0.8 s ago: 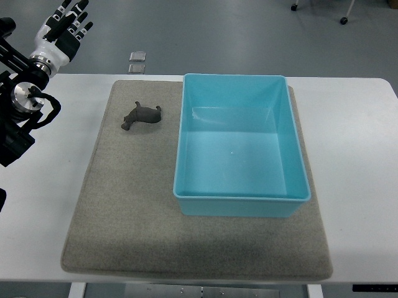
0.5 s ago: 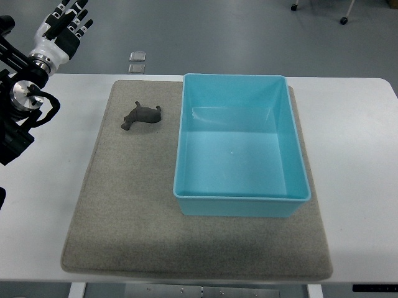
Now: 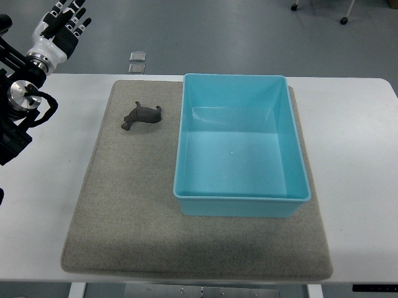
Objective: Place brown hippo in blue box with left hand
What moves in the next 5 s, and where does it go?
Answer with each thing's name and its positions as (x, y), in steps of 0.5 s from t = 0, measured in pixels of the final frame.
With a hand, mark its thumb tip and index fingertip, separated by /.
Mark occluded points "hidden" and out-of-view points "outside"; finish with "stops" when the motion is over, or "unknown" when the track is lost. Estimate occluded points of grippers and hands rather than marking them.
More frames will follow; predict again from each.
left robot hand: (83, 0)/(65, 0) (87, 0)/(70, 0) (94, 0)/(76, 0) (112, 7)/(93, 1) (136, 37)/(125, 9) (148, 69)/(144, 29) (140, 96)/(147, 54) (135, 113)/(149, 73) (137, 120)/(152, 84) (137, 125)/(153, 94) (140, 123)/(152, 103)

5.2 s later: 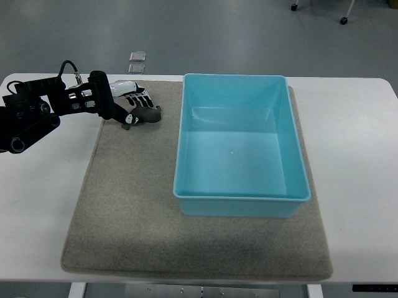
brown toy hippo: (142, 115) (143, 116) (167, 96) (191, 77) (230, 115) (234, 147) stops
left robot hand: (142, 120)/(152, 107) (143, 120)/(153, 107) (166, 102)/(178, 87) (190, 83)/(203, 67) (229, 122)/(244, 108) (231, 154)/(249, 138) (224, 140)/(249, 110) (216, 67)/(208, 40) (186, 16)/(158, 0) (129, 1)/(99, 0) (95, 5)/(71, 5)

